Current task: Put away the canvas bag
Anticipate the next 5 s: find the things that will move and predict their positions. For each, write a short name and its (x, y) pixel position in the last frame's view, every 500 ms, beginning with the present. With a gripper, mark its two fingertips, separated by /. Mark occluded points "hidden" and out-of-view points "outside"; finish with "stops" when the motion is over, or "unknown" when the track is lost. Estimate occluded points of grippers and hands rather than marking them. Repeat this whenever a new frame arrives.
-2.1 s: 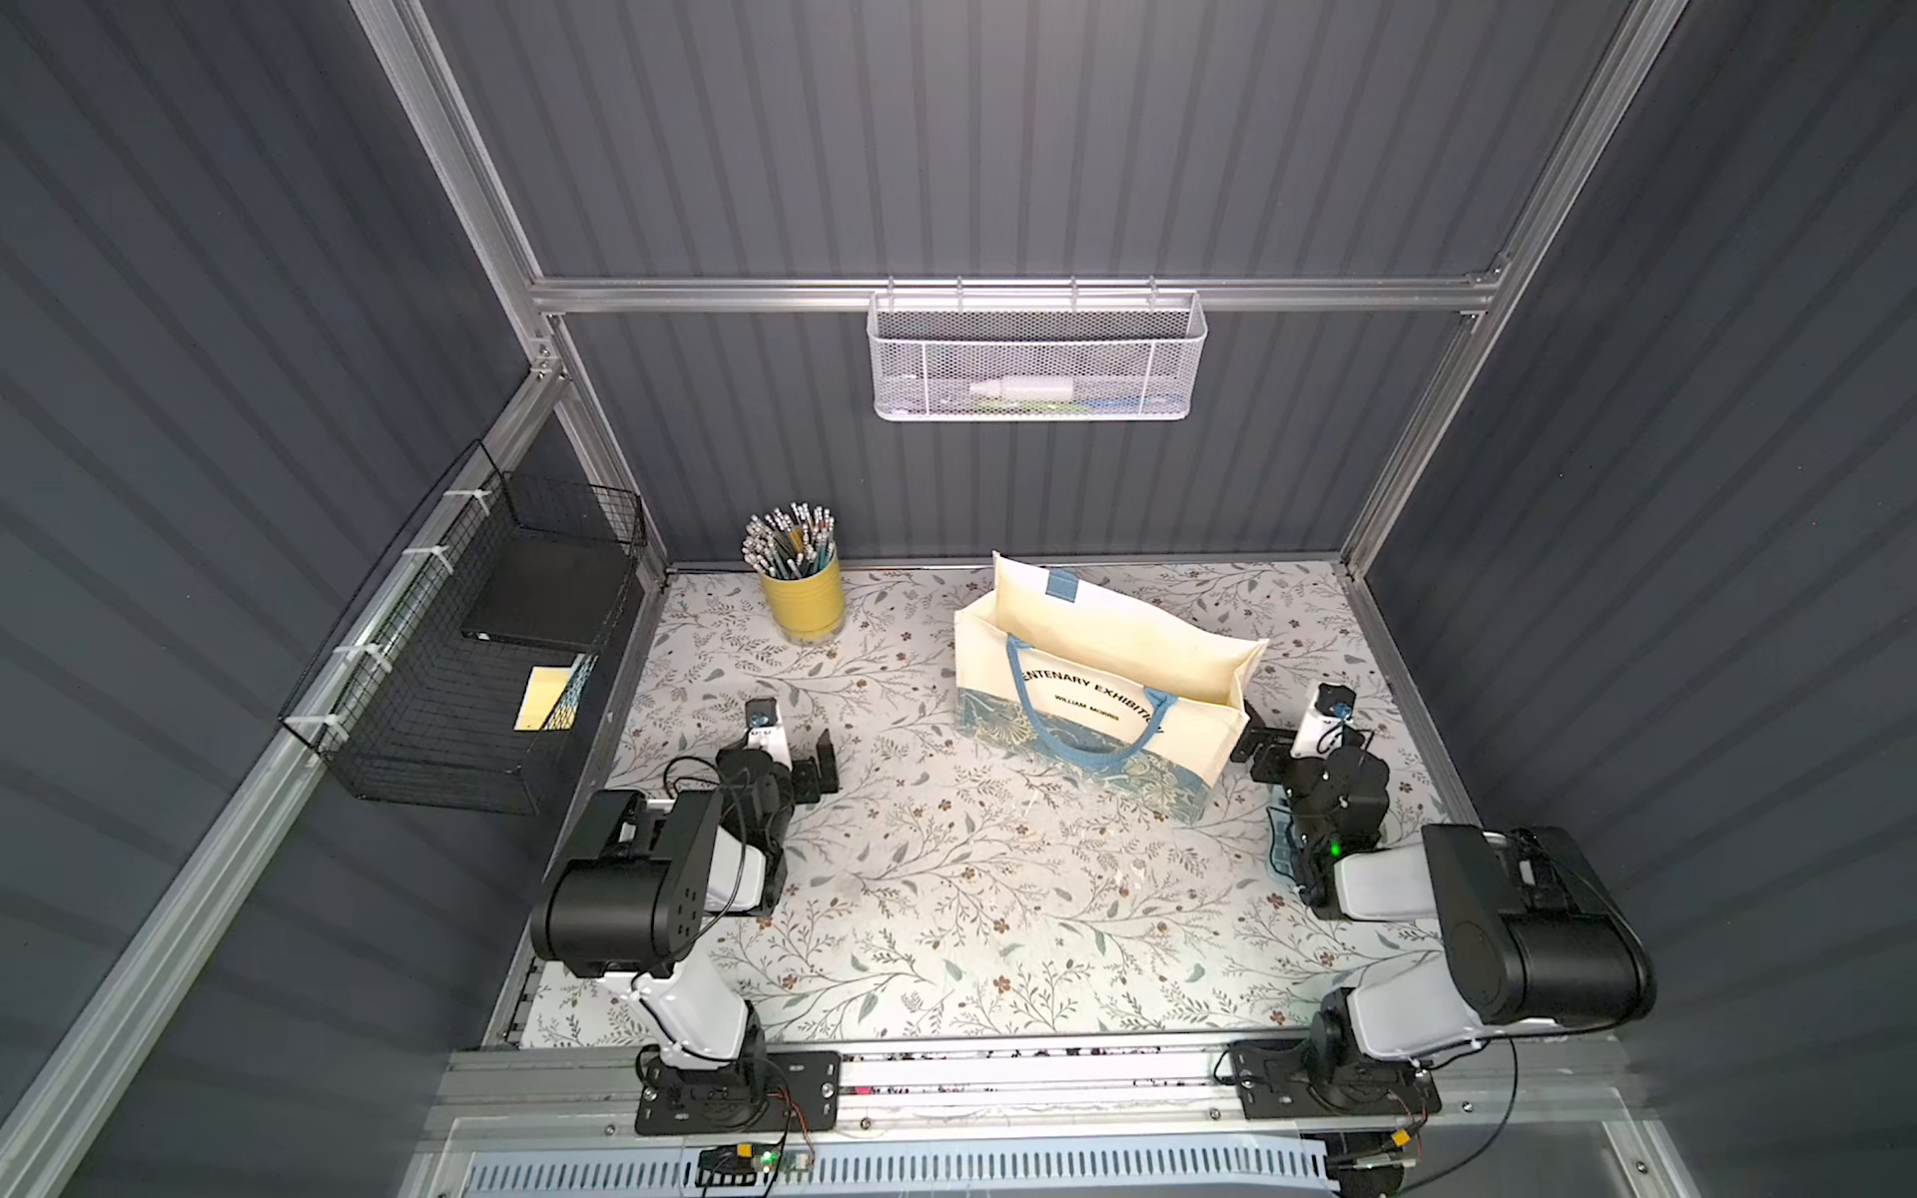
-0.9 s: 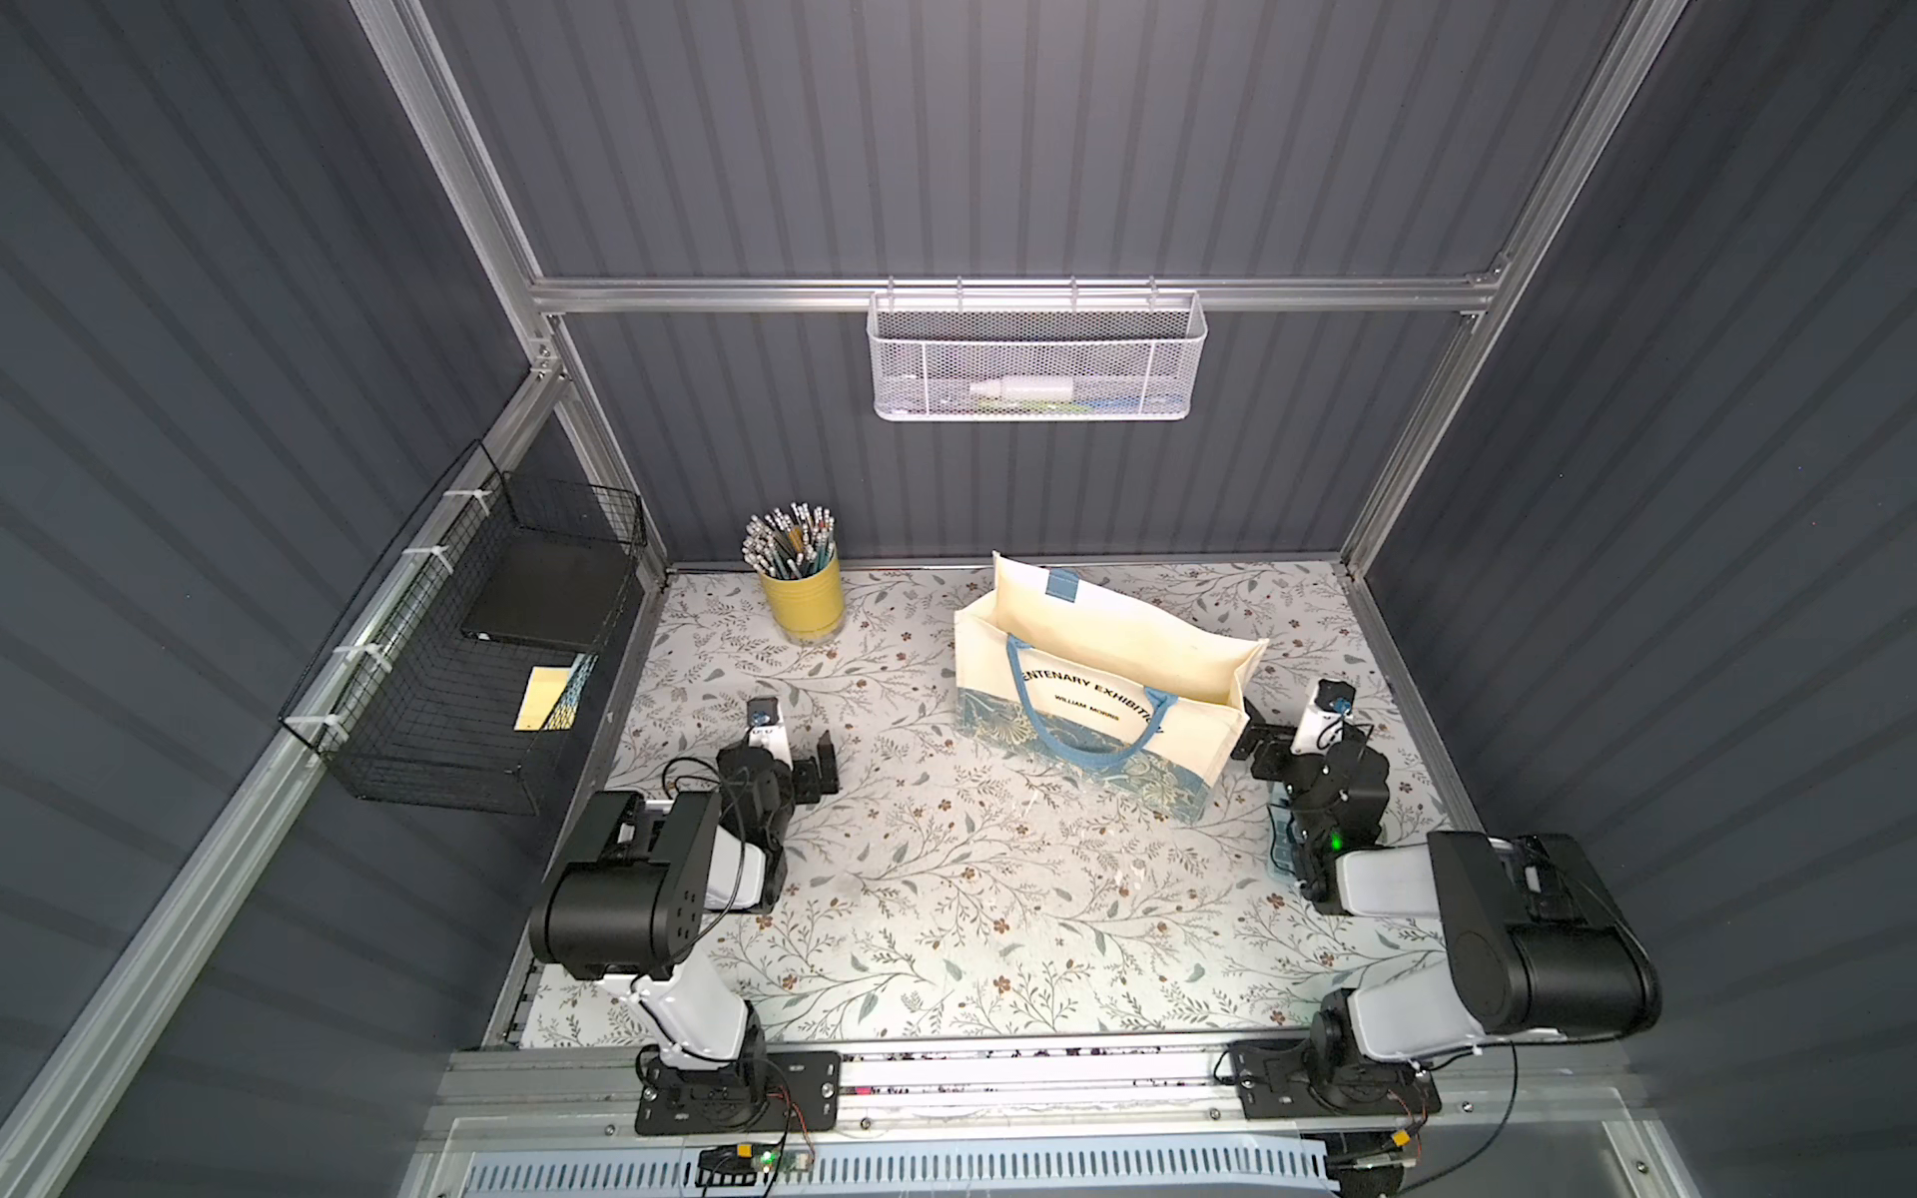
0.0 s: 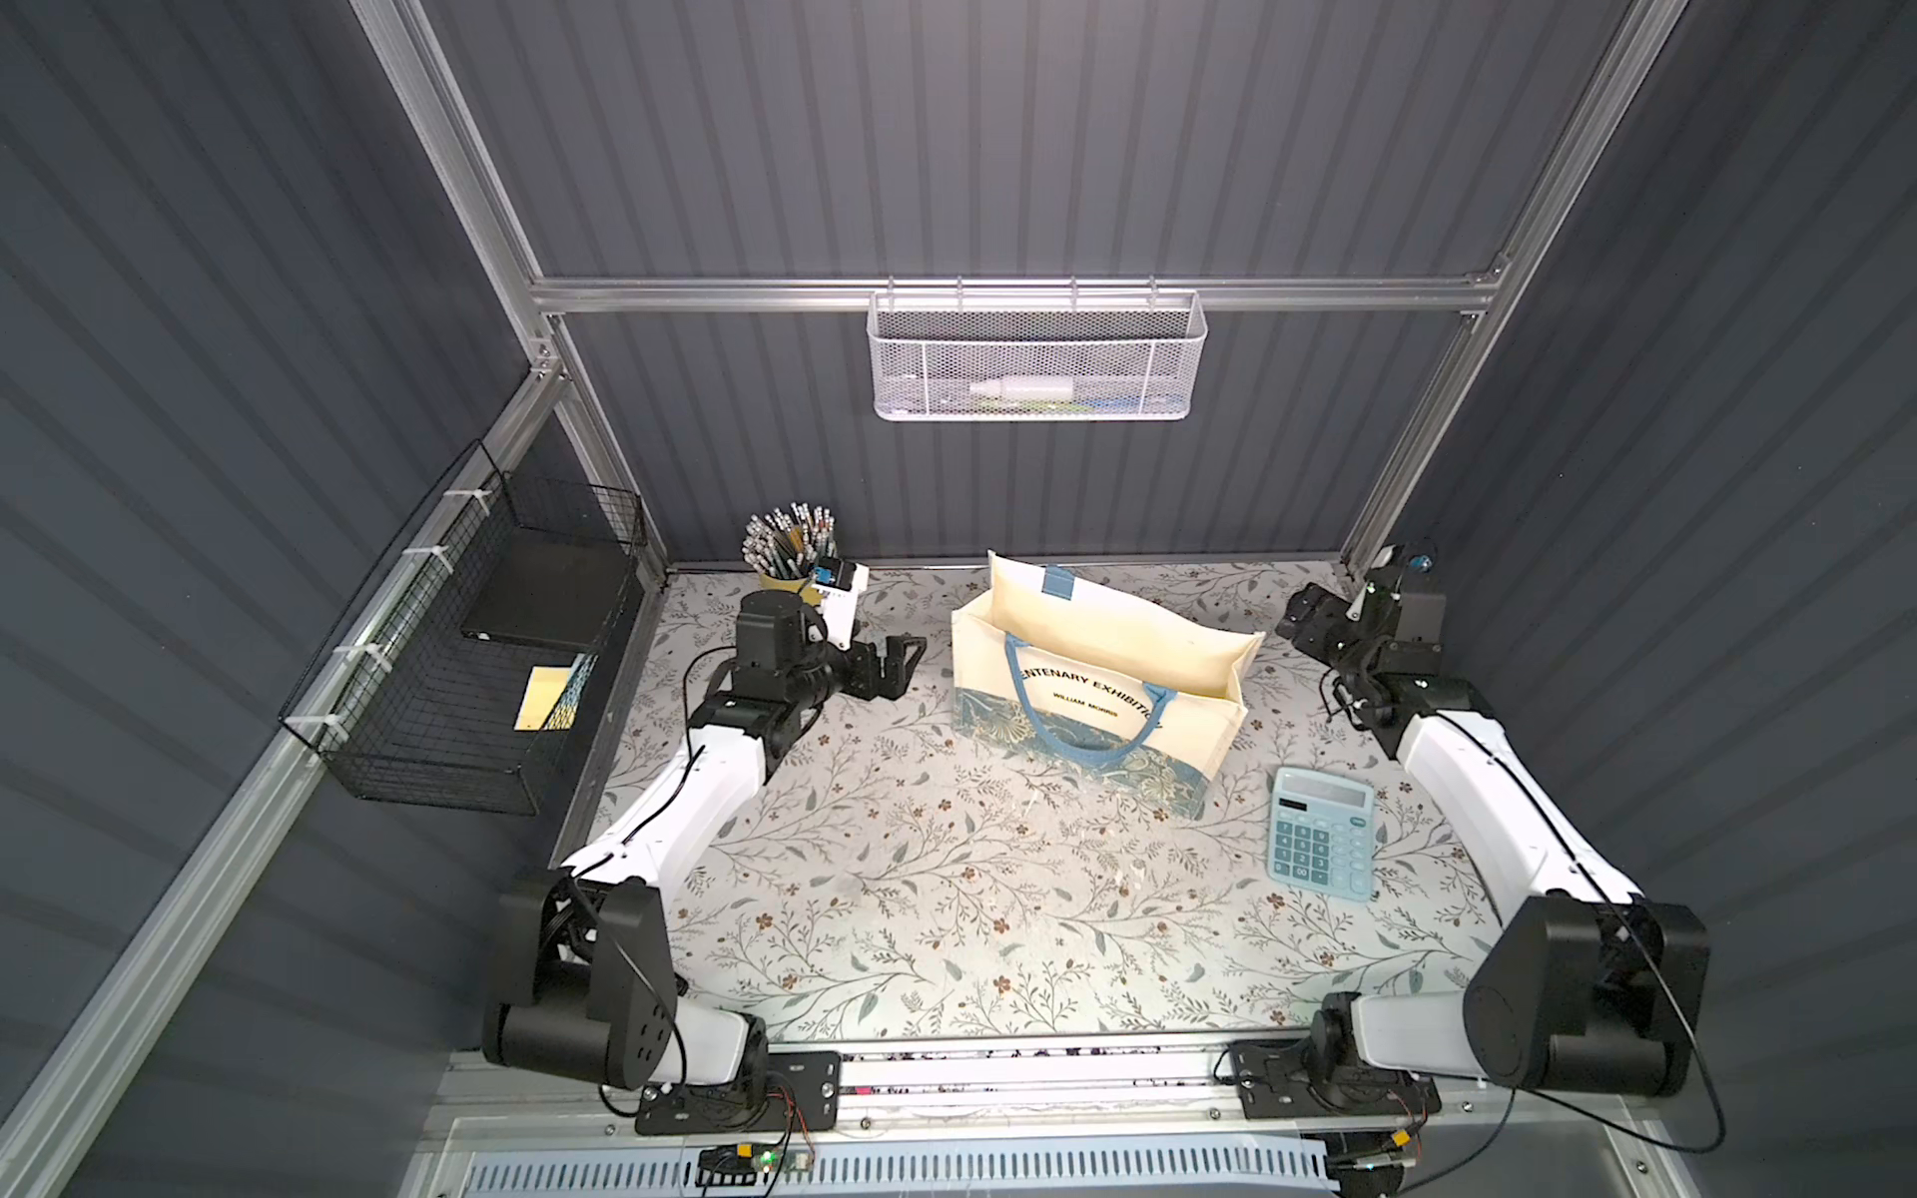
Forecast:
cream canvas bag with blue handles: (1099, 692) (1099, 692) (1099, 692) (1099, 692) (1099, 692) (1099, 692) (1096, 695) (1082, 729) (1072, 759) stops
robot's left gripper: (862, 627)/(924, 643) (893, 593)/(946, 617) (905, 603)/(954, 625) (901, 593)/(952, 614) (901, 594)/(952, 616) (900, 594)/(952, 616) (874, 559)/(935, 576) (860, 550)/(925, 565) (849, 577)/(916, 594) (844, 596)/(912, 611) (847, 657)/(911, 678)
robot's right gripper: (1294, 599)/(1354, 631) (1270, 596)/(1329, 621) (1111, 553)/(1170, 539) (1042, 573)/(1093, 555) (1034, 596)/(1063, 584) (1047, 591)/(1049, 590) (1044, 603)/(1046, 602) (1018, 650)/(1020, 650) (1002, 679)/(1004, 678) (988, 696)/(1010, 677) (979, 671)/(1003, 649)

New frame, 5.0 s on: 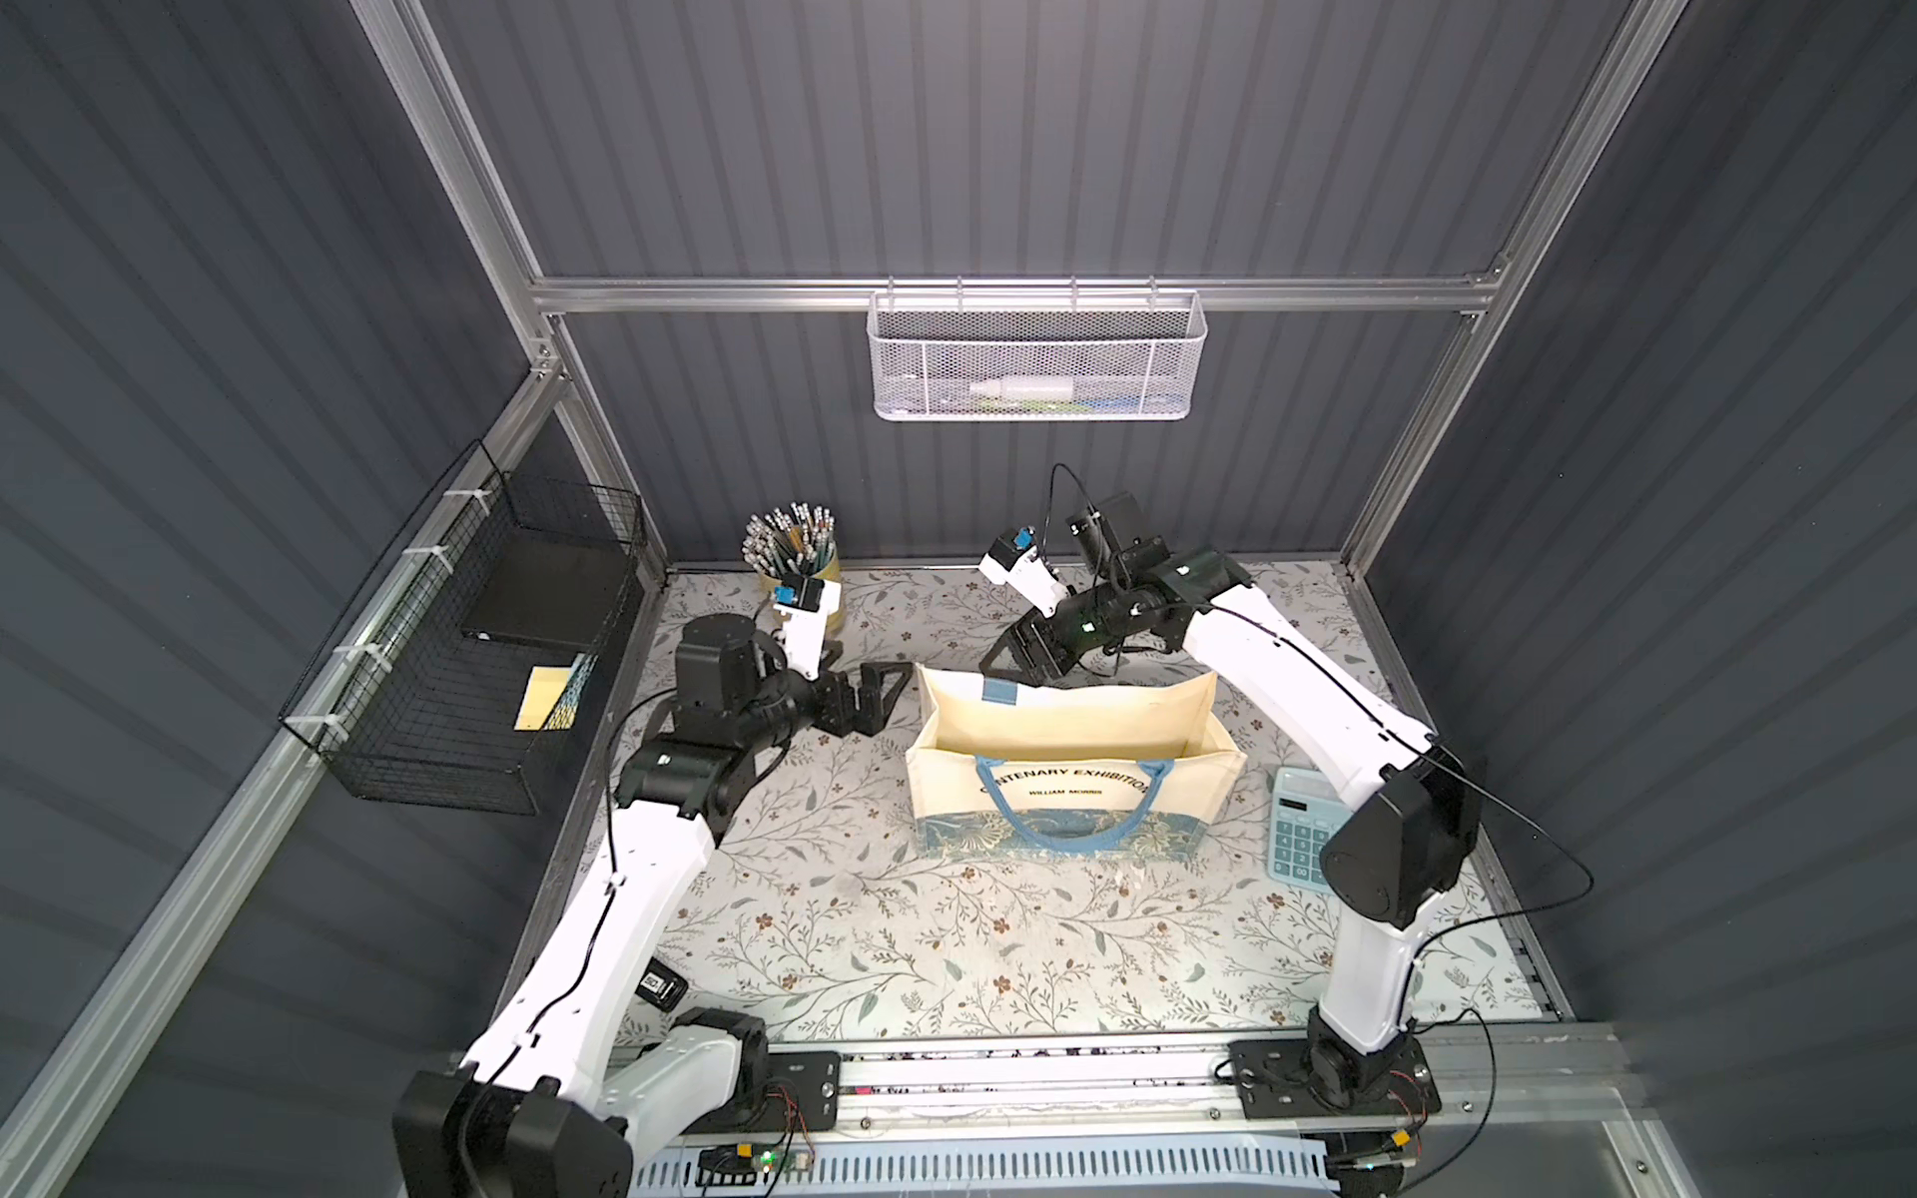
robot's left gripper: (845, 649)/(910, 669) (855, 720)/(912, 761) (867, 752)/(920, 792) (872, 710)/(921, 770) (882, 695)/(924, 764) (903, 680)/(939, 751) (929, 702)/(941, 741) (929, 723)/(940, 761) (929, 742)/(942, 782) (936, 758)/(939, 767) (942, 759)/(942, 762)
robot's right gripper: (980, 671)/(1005, 647) (970, 677)/(984, 664) (951, 690)/(952, 689) (949, 695)/(950, 694) (946, 715)/(947, 714) (945, 719)/(946, 718) (948, 715)/(949, 714) (954, 709)/(955, 708) (971, 708)/(972, 706) (966, 724)/(967, 722) (960, 713)/(979, 685)

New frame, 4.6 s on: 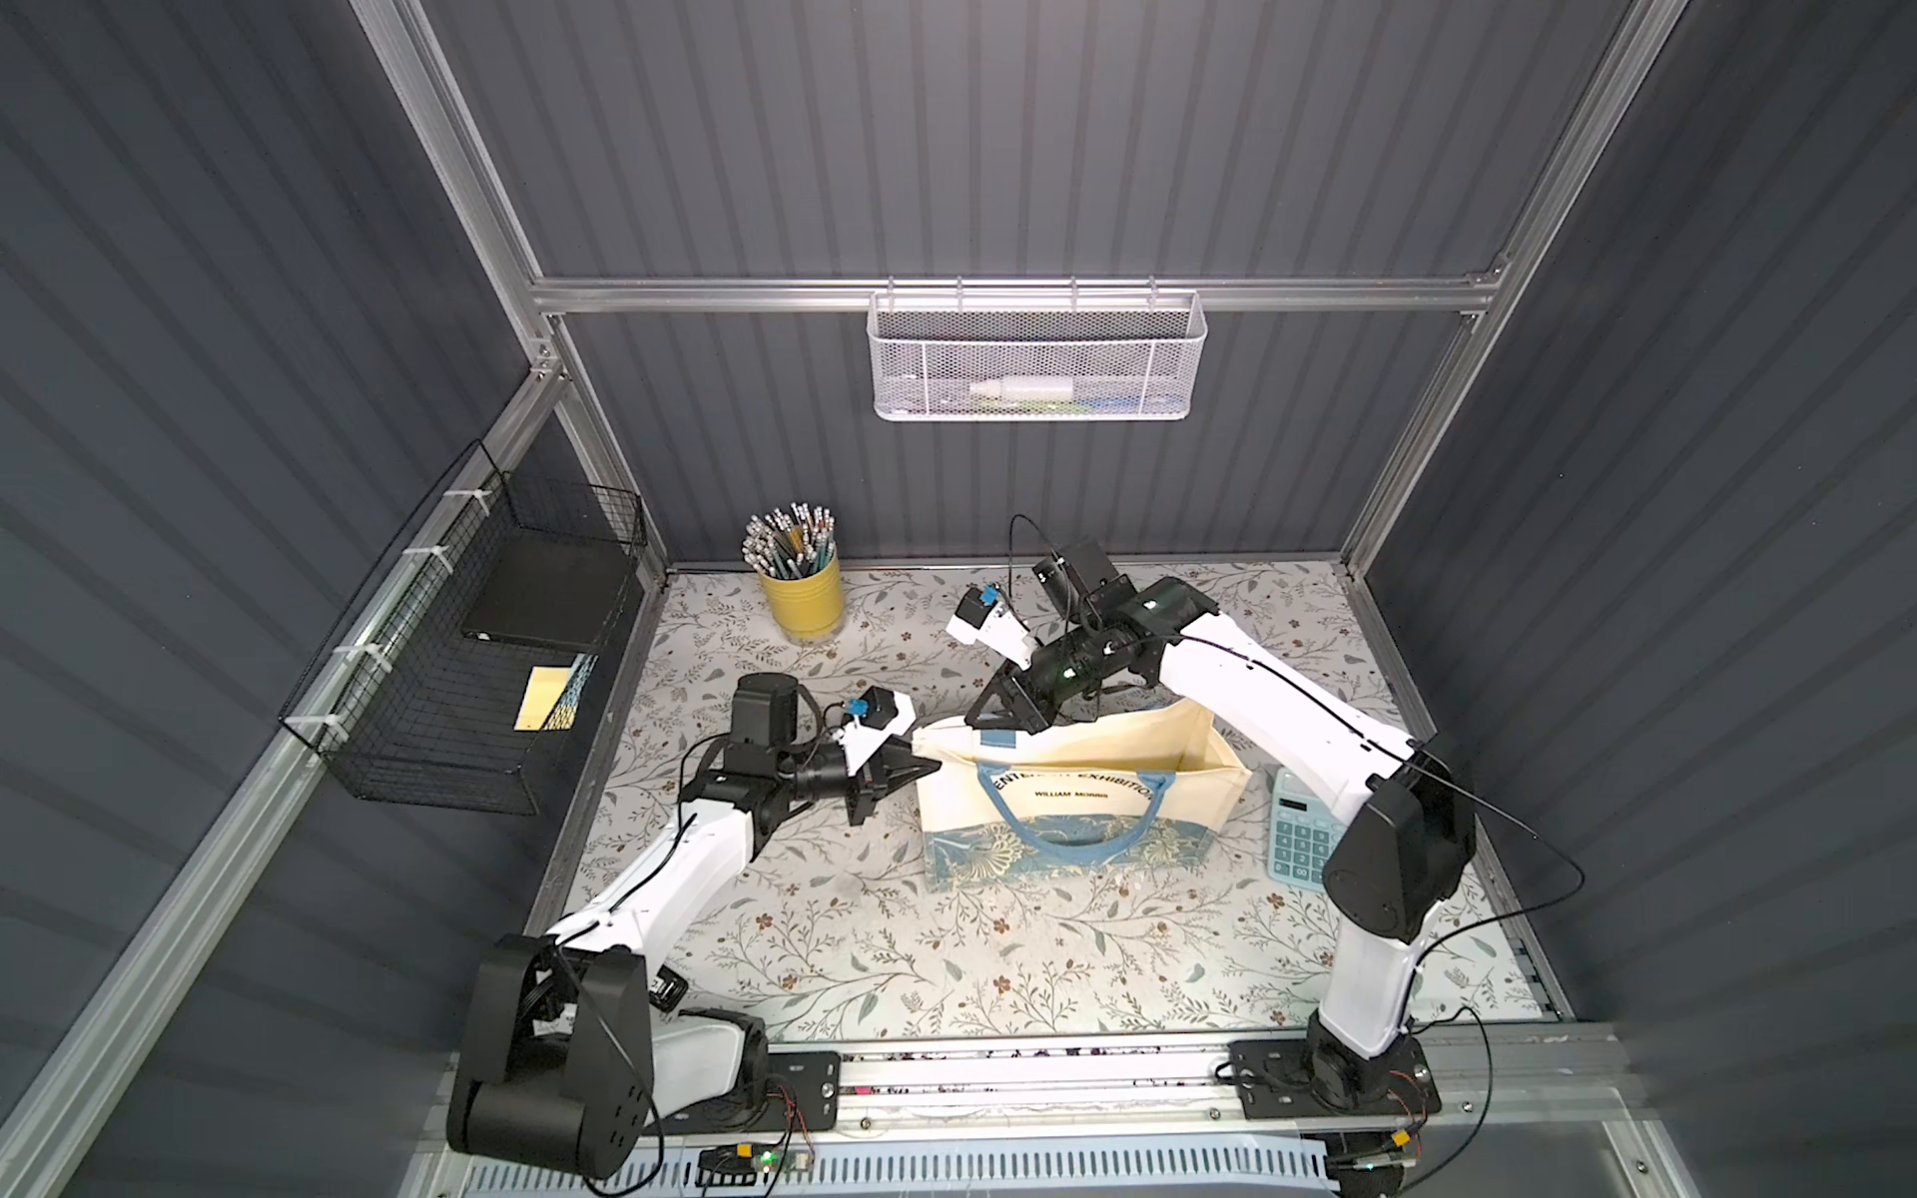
robot's left gripper: (940, 762)/(940, 764) (942, 762)/(942, 765) (944, 749)/(944, 751) (944, 751)/(945, 753) (947, 754)/(947, 756) (946, 754)/(946, 757) (949, 740)/(949, 743) (945, 736)/(946, 738) (944, 685)/(955, 727) (953, 692)/(964, 735) (964, 709)/(970, 736)
robot's right gripper: (965, 726)/(968, 721) (960, 706)/(978, 674) (947, 743)/(966, 701) (936, 733)/(960, 687) (936, 730)/(955, 686) (939, 724)/(952, 692) (947, 768)/(958, 734) (945, 741)/(947, 739) (968, 734)/(970, 731) (959, 733)/(962, 730) (953, 715)/(956, 712)

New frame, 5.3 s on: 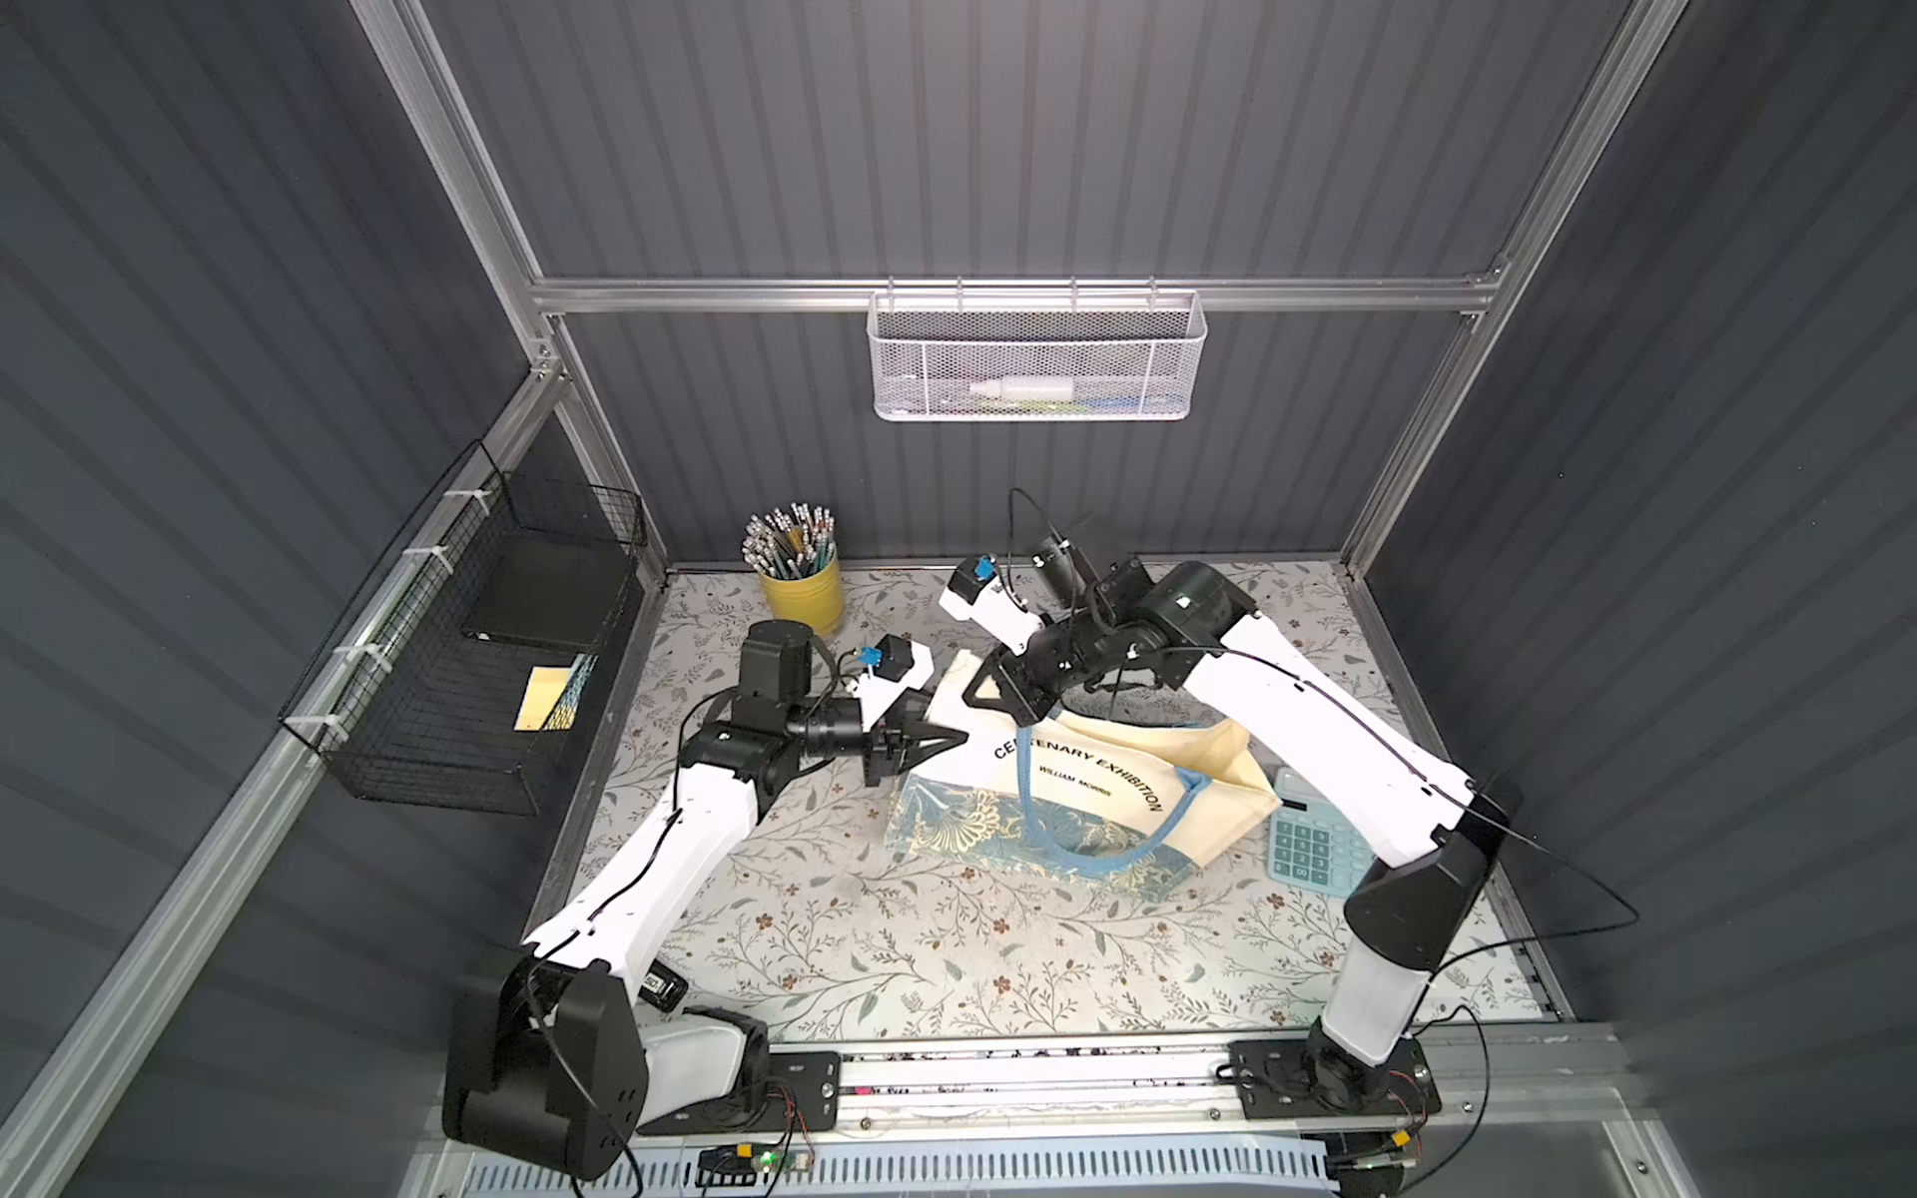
cream canvas bag with blue handles: (1087, 782) (1099, 758) (1141, 698) (1114, 688) (1101, 700) (1094, 744) (1087, 790) (1116, 811) (1153, 824) (1132, 838) (1114, 842)
robot's left gripper: (963, 715)/(968, 739) (964, 718)/(966, 731) (961, 733)/(964, 746) (958, 723)/(967, 758) (962, 708)/(972, 737) (967, 722)/(968, 725) (947, 677)/(969, 722) (937, 657)/(965, 704) (960, 676)/(975, 727) (976, 706)/(980, 752) (986, 723)/(987, 750)
robot's right gripper: (967, 697)/(970, 694) (1009, 649)/(1012, 647) (1050, 601)/(1052, 599) (1046, 588)/(1047, 586) (1047, 591)/(1048, 590) (1039, 617)/(1041, 615) (1047, 620)/(1050, 618) (1069, 676)/(1072, 672) (1029, 733)/(1031, 729) (999, 766)/(1001, 762) (982, 761)/(983, 757)

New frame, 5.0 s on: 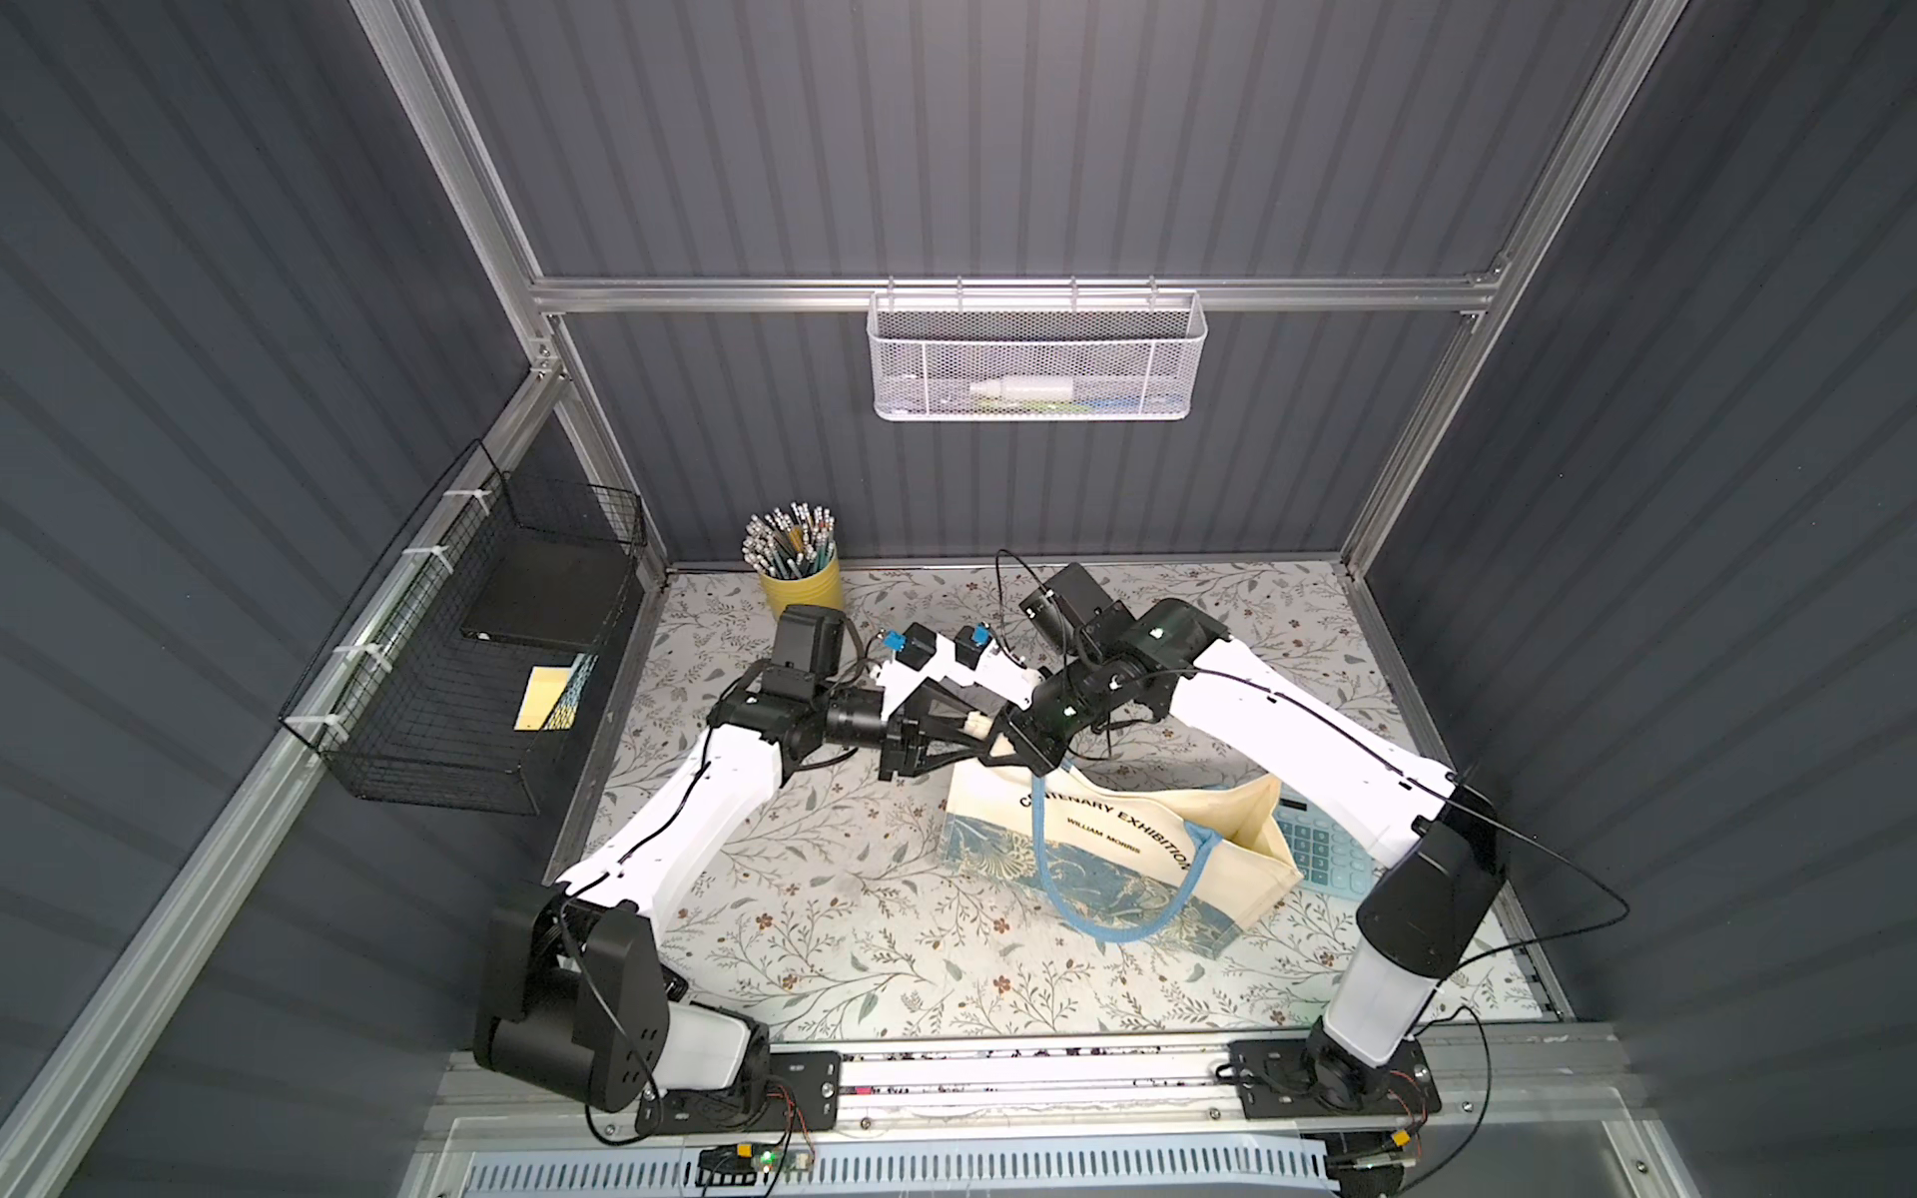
cream canvas bag with blue handles: (1114, 842) (1119, 842) (1097, 829) (1057, 809) (1031, 793) (1033, 800) (1038, 803) (1046, 803) (1048, 815) (1057, 820) (1064, 817)
robot's left gripper: (986, 723)/(987, 750) (985, 734)/(985, 737) (979, 736)/(980, 738) (934, 693)/(935, 696) (921, 665)/(922, 668) (913, 601)/(931, 655) (1052, 630)/(1053, 699) (1057, 682)/(1055, 741) (1040, 700)/(1038, 760) (1052, 697)/(1050, 753) (1044, 683)/(1044, 746)
robot's right gripper: (982, 761)/(983, 757) (977, 766)/(989, 748) (1023, 790)/(1044, 761) (1064, 798)/(1089, 769) (1082, 787)/(1111, 758) (1090, 787)/(1094, 783) (1093, 784)/(1097, 780) (1098, 781)/(1102, 777) (1108, 791)/(1111, 787) stops

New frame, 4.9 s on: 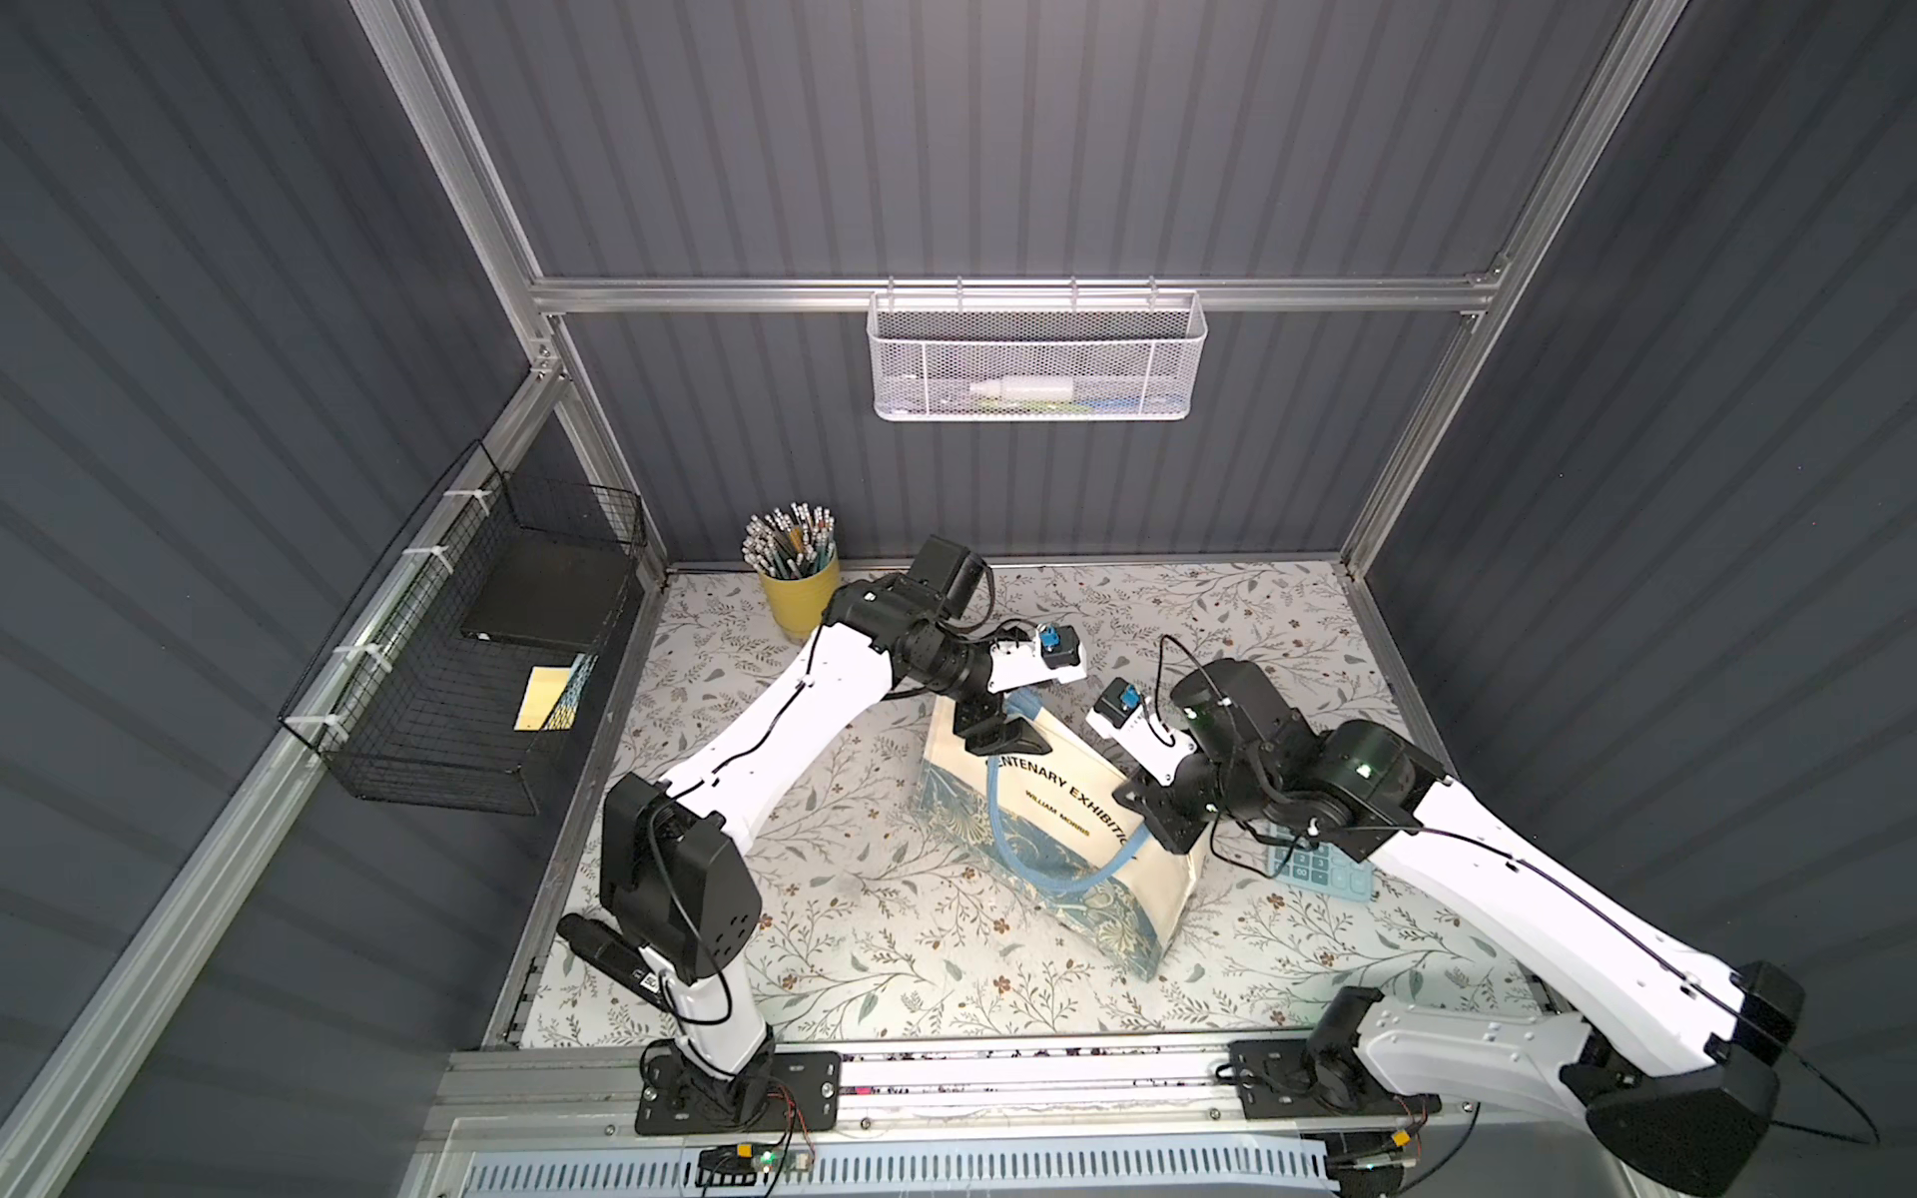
cream canvas bag with blue handles: (1063, 824) (1066, 799) (1062, 791) (1054, 784) (1051, 782) (1046, 773) (1045, 767) (1035, 754) (1024, 740) (1013, 726) (1022, 765)
robot's left gripper: (1045, 687)/(1045, 748) (1051, 713)/(1051, 727) (1046, 728)/(1046, 731) (1021, 727)/(1021, 731) (1024, 721)/(1024, 725) (1024, 718)/(1024, 722) (1033, 693)/(1032, 727) (1094, 711)/(1089, 754) (1111, 741)/(1111, 743) (1059, 677)/(1059, 680) (1079, 698)/(1079, 701)
robot's right gripper: (1117, 795)/(1120, 791) (1123, 780)/(1127, 775) (1106, 757)/(1127, 737) (1143, 725)/(1212, 690) (1151, 764)/(1202, 727) (1154, 767)/(1179, 745) (1164, 748)/(1164, 748) (1154, 744)/(1155, 744) (1146, 742)/(1167, 729) (1156, 758)/(1205, 707) (1156, 733)/(1212, 680)

